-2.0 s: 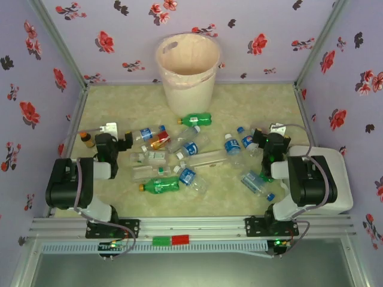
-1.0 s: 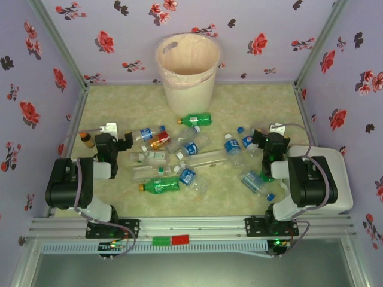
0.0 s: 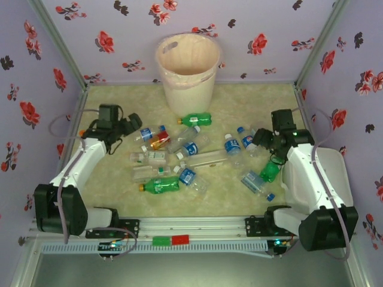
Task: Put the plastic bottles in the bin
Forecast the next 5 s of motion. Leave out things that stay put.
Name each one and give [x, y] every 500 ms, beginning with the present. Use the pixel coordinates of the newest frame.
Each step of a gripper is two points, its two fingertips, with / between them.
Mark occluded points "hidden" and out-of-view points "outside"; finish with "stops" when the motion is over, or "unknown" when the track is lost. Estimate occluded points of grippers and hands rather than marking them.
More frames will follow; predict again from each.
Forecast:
green soda bottle: [272, 169] [272, 169] [271, 170] [268, 168] [267, 133] [240, 70] [202, 46] [189, 56] [180, 71] hidden hidden
robot's left gripper: [117, 131]/[135, 120] [138, 129]/[155, 119] [136, 128]/[154, 117] [135, 126]/[152, 115] [125, 127]/[141, 115] [116, 133]/[131, 119] [114, 135]/[130, 121] [114, 136]/[130, 123] [119, 134]/[134, 121] [123, 137]/[138, 124] [134, 138]/[139, 118]
robot's right gripper: [259, 138]/[279, 148] [265, 160]/[279, 169] [266, 163]/[279, 171] [263, 165]/[273, 172] [266, 130]/[276, 138] [229, 61]/[239, 68] [193, 46]/[203, 51] [183, 39]/[201, 47] [191, 41]/[210, 47] [214, 91]/[235, 95] [228, 120]/[249, 126]

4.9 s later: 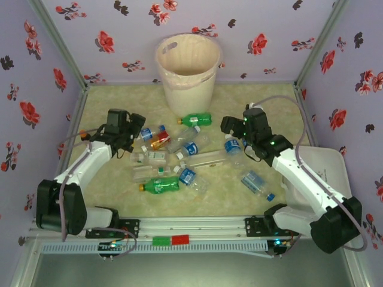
clear bottle with blue cap: [148, 133] [148, 133] [148, 133] [146, 132] [140, 125] [132, 98] [142, 47] [165, 48] hidden hidden hidden
bottle with red and gold label: [157, 141] [158, 141] [160, 140] [163, 139] stops
robot's left gripper: [133, 140]/[140, 120] [141, 142]/[140, 123] [148, 144]/[145, 126] [147, 140]/[145, 128] [140, 131]/[139, 122] [130, 100]/[131, 91] [145, 38]/[150, 31] [168, 47]/[175, 43] [166, 48]/[183, 39] [151, 73]/[170, 69] [153, 119]/[170, 114]
robot's right gripper: [227, 118]/[248, 124] [230, 121]/[251, 127] [231, 124]/[252, 130] [233, 125]/[254, 131] [234, 125]/[255, 132] [232, 129]/[253, 135] [233, 125]/[254, 132] [236, 127]/[258, 132] [245, 129]/[267, 137] [251, 140]/[271, 152] [240, 161]/[259, 172]

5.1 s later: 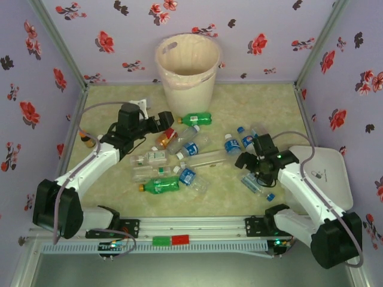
blue-capped bottle with pale blue label: [256, 184] [257, 178] [259, 173] [261, 168] [262, 162] [264, 155] [268, 144] [247, 96] [205, 58] hidden hidden
robot's left gripper: [154, 119]/[171, 114] [158, 116]/[173, 110] [158, 117]/[173, 110] [158, 117]/[173, 111] [153, 117]/[169, 110] [151, 117]/[167, 111] [140, 118]/[156, 109] [117, 128]/[130, 114] [116, 131]/[129, 117] [119, 132]/[132, 119] [126, 131]/[140, 119]
robot's right gripper: [241, 162]/[260, 174] [247, 166]/[261, 185] [248, 169]/[253, 190] [256, 157]/[259, 178] [251, 147]/[259, 167] [252, 152]/[257, 164] [259, 141]/[263, 152] [229, 78]/[237, 85] [188, 56]/[196, 61] [181, 46]/[198, 56] [197, 52]/[216, 60]

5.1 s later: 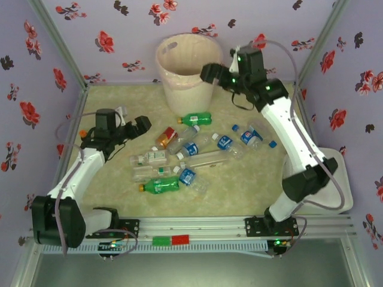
bottle with red and gold label: [165, 139] [165, 139] [165, 139] [164, 138] [162, 137] [158, 124] [152, 95] [162, 42] [181, 44] hidden hidden
robot's left gripper: [133, 130]/[148, 121] [150, 131]/[169, 131] [153, 132]/[170, 133] [156, 135]/[171, 137] [155, 135]/[168, 137] [150, 127]/[161, 128] [146, 87]/[157, 87] [156, 38]/[167, 37] [179, 38]/[189, 37] [177, 41]/[195, 39] [167, 52]/[188, 51]
robot's right gripper: [204, 68]/[224, 76] [226, 127]/[245, 135] [224, 137]/[242, 144] [223, 136]/[241, 143] [223, 136]/[242, 143] [223, 136]/[242, 143] [225, 138]/[243, 145] [225, 139]/[244, 146] [227, 141]/[245, 147] [229, 143]/[248, 150] [233, 141]/[254, 146]

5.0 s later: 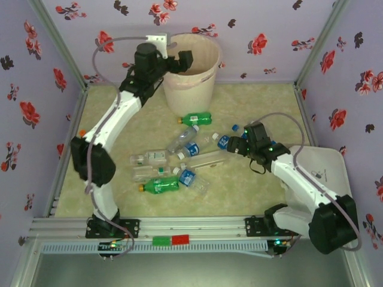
white-capped bottle with blue label: [229, 146] [229, 146] [228, 146] [226, 143] [225, 139] [219, 106] [208, 79] [194, 52] [190, 54] [189, 63] [188, 72]
robot's left gripper: [167, 51]/[188, 50] [143, 103]/[164, 103] [126, 123]/[145, 116] [137, 127]/[155, 121] [138, 127]/[156, 121] [128, 132]/[145, 124] [126, 133]/[142, 124] [126, 136]/[143, 127] [125, 136]/[142, 127] [124, 139]/[141, 130] [133, 156]/[148, 143]
robot's right gripper: [233, 141]/[254, 146] [226, 139]/[247, 140] [221, 143]/[238, 143] [222, 147]/[236, 145] [223, 144]/[233, 143] [215, 110]/[225, 110] [201, 56]/[209, 58] [186, 44]/[194, 46] [182, 38]/[195, 42] [183, 53]/[200, 56] [201, 104]/[221, 105]

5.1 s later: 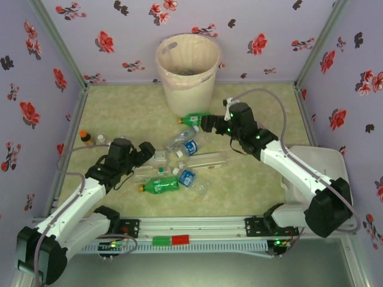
clear bottle with green neck label: [150, 173] [152, 171] [153, 170] [153, 171] [153, 171] [153, 169] [151, 144] [149, 117] [167, 71] [185, 49] [187, 55]
green soda bottle: [160, 185] [160, 187] [161, 187] [162, 189] [165, 191] stops
robot's left gripper: [134, 160]/[149, 147] [136, 165]/[148, 148] [136, 179]/[145, 159] [145, 178]/[150, 160] [149, 176]/[152, 160] [149, 172]/[151, 160] [141, 163]/[144, 152] [136, 123]/[144, 115] [164, 61]/[176, 58] [179, 42]/[190, 40] [177, 54]/[196, 53]
robot's right gripper: [205, 116]/[225, 116] [215, 130]/[236, 130] [216, 131]/[237, 132] [217, 134]/[238, 134] [219, 135]/[240, 135] [220, 136]/[241, 136] [220, 135]/[241, 135] [219, 136]/[240, 137] [221, 137]/[243, 138] [226, 137]/[248, 138] [230, 138]/[252, 140]

